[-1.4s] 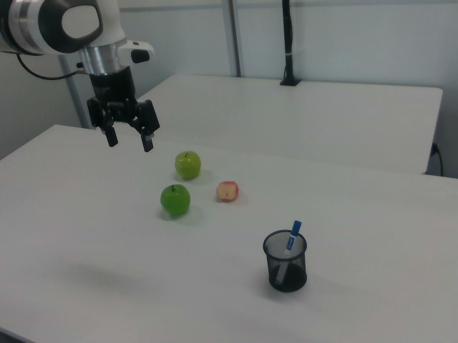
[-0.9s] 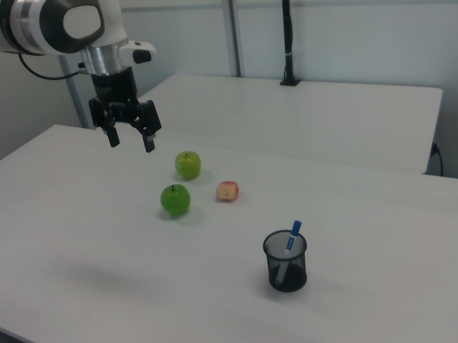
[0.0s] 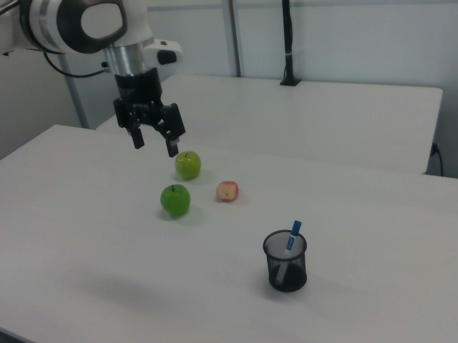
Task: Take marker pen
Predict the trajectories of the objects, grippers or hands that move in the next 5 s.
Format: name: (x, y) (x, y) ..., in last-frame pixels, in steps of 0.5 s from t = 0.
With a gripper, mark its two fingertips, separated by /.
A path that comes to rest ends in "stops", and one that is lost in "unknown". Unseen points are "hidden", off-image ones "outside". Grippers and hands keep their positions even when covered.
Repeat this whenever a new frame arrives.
blue and white marker pen: (288, 252) (288, 252) (288, 252) (288, 252) (288, 252) (289, 253) (291, 255) (292, 254) (294, 248) (275, 226) (253, 201)
gripper: (174, 154)/(143, 147) (226, 180)/(191, 170) (281, 201)/(245, 190) (310, 211)/(274, 201) (319, 225)/(285, 215) (312, 231)/(290, 225) (306, 231)/(295, 228) (305, 230)/(297, 228) (306, 224)/(299, 222) (308, 191)/(301, 189) (301, 145)/(295, 143)

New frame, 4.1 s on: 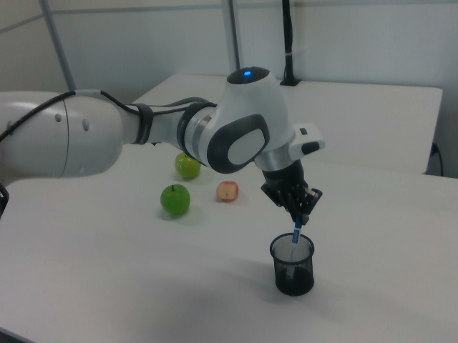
blue and white marker pen: (294, 247) (272, 223) (250, 198) (228, 174) (159, 183) (103, 196) (96, 221) (94, 237) (98, 242) (102, 248) (104, 251)
gripper: (307, 221)/(300, 220) (307, 184)/(300, 183) (300, 144)/(294, 142) (241, 148)/(235, 147) (170, 153)/(164, 152) (113, 172)/(108, 170) (103, 198)/(97, 197) (112, 219)/(106, 218) (113, 222)/(107, 221) (121, 221)/(100, 217) (127, 209)/(100, 204)

